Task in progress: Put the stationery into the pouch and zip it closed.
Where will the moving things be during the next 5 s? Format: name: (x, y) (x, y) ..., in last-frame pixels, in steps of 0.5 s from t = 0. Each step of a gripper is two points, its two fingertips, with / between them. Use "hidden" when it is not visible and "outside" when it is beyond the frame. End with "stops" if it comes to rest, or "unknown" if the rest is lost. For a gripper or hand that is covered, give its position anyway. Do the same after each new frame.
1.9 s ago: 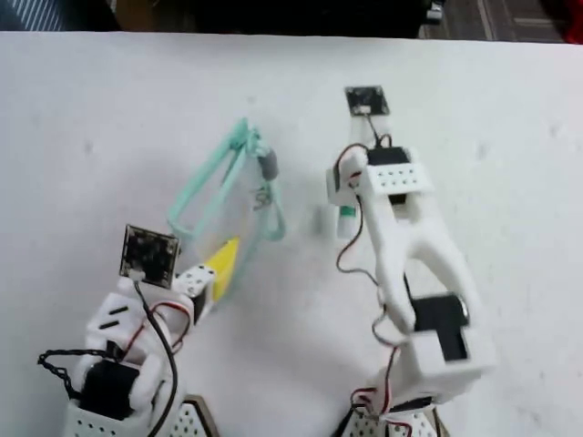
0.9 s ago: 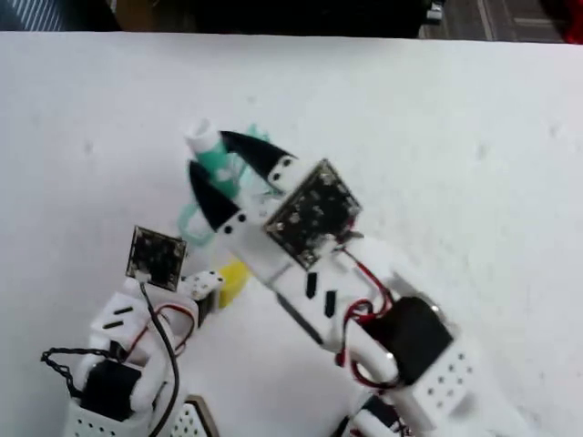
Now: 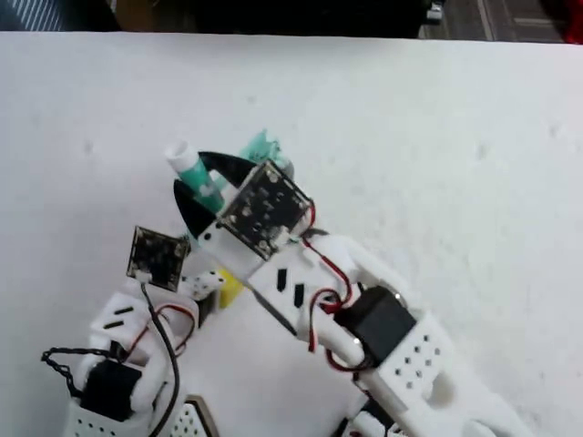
clear pouch with teal trim: (235, 206) (243, 208) (247, 206) (245, 205) (222, 188) (259, 196) (259, 198) (257, 196) (255, 193) (270, 170) (289, 177)
green and white glue stick: (195, 178) (228, 179) hidden hidden hidden hidden hidden hidden hidden (239, 200) hidden
left gripper: (189, 237)/(252, 255) (189, 235)/(248, 256) (195, 234)/(251, 255) (197, 236)/(244, 244) (183, 222)/(219, 223) (229, 215)/(245, 254) (229, 213)/(241, 251) (227, 212)/(240, 250) (225, 211)/(240, 249) (208, 219)/(249, 238) (191, 219)/(241, 238)
right gripper: (177, 180)/(199, 152) (209, 205)/(246, 156) (230, 194)/(252, 162) (258, 216)/(281, 188) (285, 213)/(313, 187) (255, 203)/(296, 175) (240, 201)/(281, 173) (245, 188)/(278, 168) (255, 173)/(278, 162) (274, 141)/(290, 132) (283, 146)/(297, 135)

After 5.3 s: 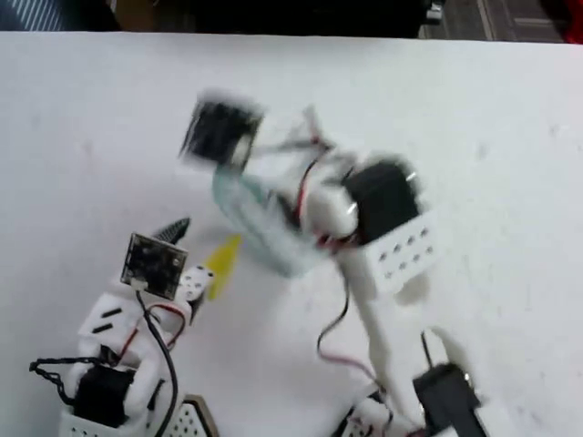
clear pouch with teal trim: (269, 226) (278, 248) (272, 266) (267, 278) (269, 279) (271, 269) (266, 232) (260, 190) (298, 210) (305, 230) (305, 231)
left gripper: (189, 218)/(240, 234) (186, 228)/(239, 266) (189, 239)/(247, 291) (210, 243)/(261, 315) (244, 246)/(276, 320) (252, 253)/(273, 306) (237, 242)/(256, 272) (217, 222)/(245, 228) (255, 230)/(271, 246) (265, 249)/(281, 270) (264, 249)/(281, 271)
right gripper: (267, 194)/(280, 180) (284, 241)/(291, 225) (303, 281)/(309, 262) (314, 305)/(319, 284) (309, 300)/(310, 279) (306, 286)/(304, 261) (317, 283)/(326, 244) (336, 270)/(375, 211) (288, 206)/(344, 158) (220, 216)/(267, 190) (247, 238)/(276, 211)

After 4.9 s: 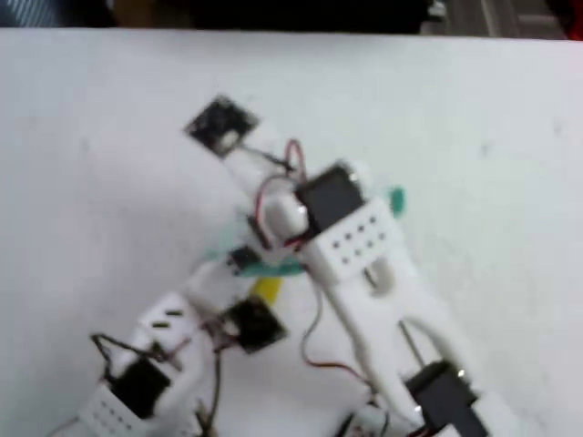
clear pouch with teal trim: (305, 230) (302, 231) (289, 216) (274, 184) (252, 173) (252, 173) (252, 173) (251, 172) stops
left gripper: (265, 249)/(281, 270) (264, 248)/(280, 270) (266, 236)/(276, 255) (235, 216)/(251, 224) (217, 213)/(238, 217) (217, 213)/(238, 216) (217, 213)/(237, 216) (216, 213)/(236, 216) stops
right gripper: (246, 237)/(281, 205) (256, 227)/(270, 214) (287, 184)/(302, 174) (328, 249)/(350, 229) (381, 271)/(453, 223) (308, 245)/(360, 200) (249, 222)/(283, 182) (242, 215)/(273, 180) (234, 207)/(264, 178) (229, 201)/(257, 176) (227, 202)/(259, 168)

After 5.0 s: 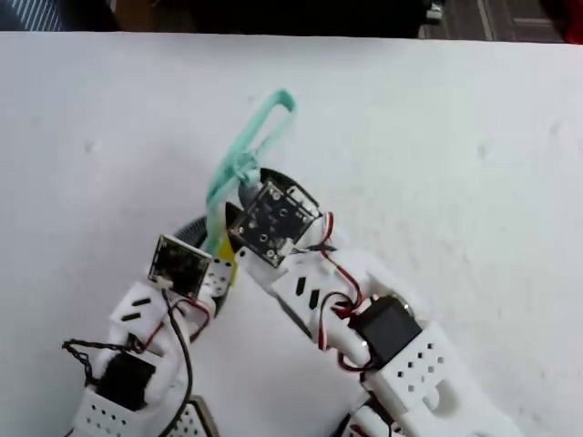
clear pouch with teal trim: (248, 169) (244, 168) (241, 180) (240, 187) (231, 196) (249, 211) (248, 211) (248, 211) (239, 207) (244, 207) (256, 210)
left gripper: (214, 213)/(231, 217) (214, 211)/(239, 218) (213, 211)/(236, 221) (212, 210)/(234, 223) (206, 221)/(226, 219) (220, 234)/(240, 234) (220, 234)/(241, 235) (220, 234)/(241, 236) (212, 231)/(231, 235) (213, 229)/(251, 252) (220, 238)/(249, 249)
right gripper: (227, 202)/(259, 168) (237, 189)/(258, 170) (231, 197)/(248, 181) (231, 184)/(250, 166) (230, 164)/(248, 144) (301, 123)/(322, 96) (274, 175)/(301, 143) (247, 226)/(279, 191) (233, 215)/(252, 197) (241, 224)/(259, 202) (242, 218)/(256, 195)

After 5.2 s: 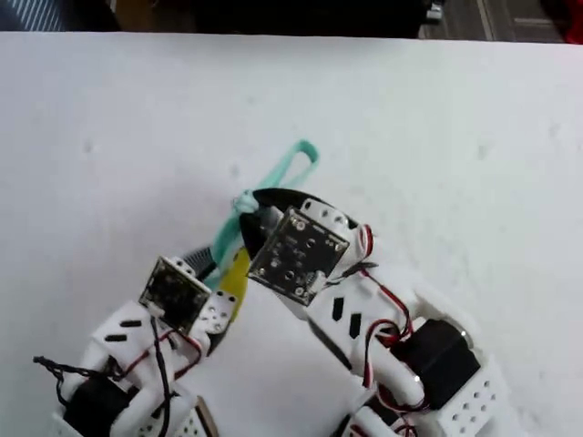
clear pouch with teal trim: (261, 211) (271, 204) (273, 200) (272, 200) (269, 198) (222, 158) (234, 147) (276, 165) (282, 216) (278, 244) (274, 258)
yellow pen: hidden hidden hidden hidden hidden hidden hidden hidden (259, 211) (252, 229) hidden
left gripper: (223, 243)/(245, 246) (237, 235)/(258, 235) (238, 233)/(260, 234) (238, 232)/(259, 234) (233, 227)/(253, 229) (198, 183)/(214, 187) (229, 154)/(239, 166) (308, 160)/(311, 180) (333, 210)/(347, 244) (314, 240)/(349, 290) (282, 245)/(318, 290)
right gripper: (240, 213)/(253, 191) (288, 172)/(301, 153) (325, 134)/(342, 117) (351, 112)/(378, 91) (383, 132)/(462, 100) (438, 208)/(501, 210) (429, 238)/(474, 245) (437, 238)/(480, 247) (445, 237)/(486, 248) stops

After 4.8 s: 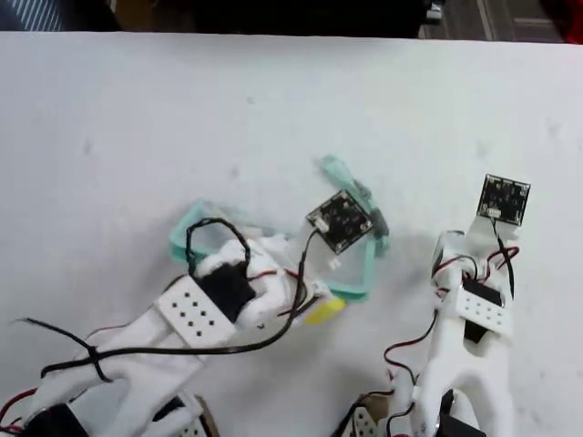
clear pouch with teal trim: (275, 252) (272, 266) (269, 280) (267, 289) (267, 290) (269, 290) (276, 273) (283, 245) (283, 240) stops
green and white glue stick: hidden hidden hidden (271, 265) (272, 265) (275, 265) (280, 250) (282, 225) (282, 218) stops
yellow pen: hidden hidden hidden (234, 275) (235, 276) (238, 275) (246, 262) (252, 241) (252, 236) stops
white pen: hidden hidden hidden (225, 279) (227, 279) (230, 279) (239, 269) (246, 250) (247, 244) stops
left gripper: (308, 252)/(344, 302) (242, 235)/(280, 272) (176, 218)/(215, 241) (123, 214)/(164, 232) (151, 225)/(180, 234) (173, 232)/(193, 234) (181, 225)/(201, 226) (174, 198)/(200, 203) (148, 160)/(186, 170) (111, 178)/(150, 190) (58, 283)/(80, 290)
right gripper: (445, 237)/(486, 248) (441, 238)/(482, 248) (438, 240)/(478, 248) (425, 248)/(465, 250) (388, 261)/(420, 253) (361, 270)/(386, 259) (354, 247)/(376, 240) (362, 202)/(387, 197) (378, 184)/(413, 176) (405, 219)/(441, 211) (448, 333)/(474, 328)

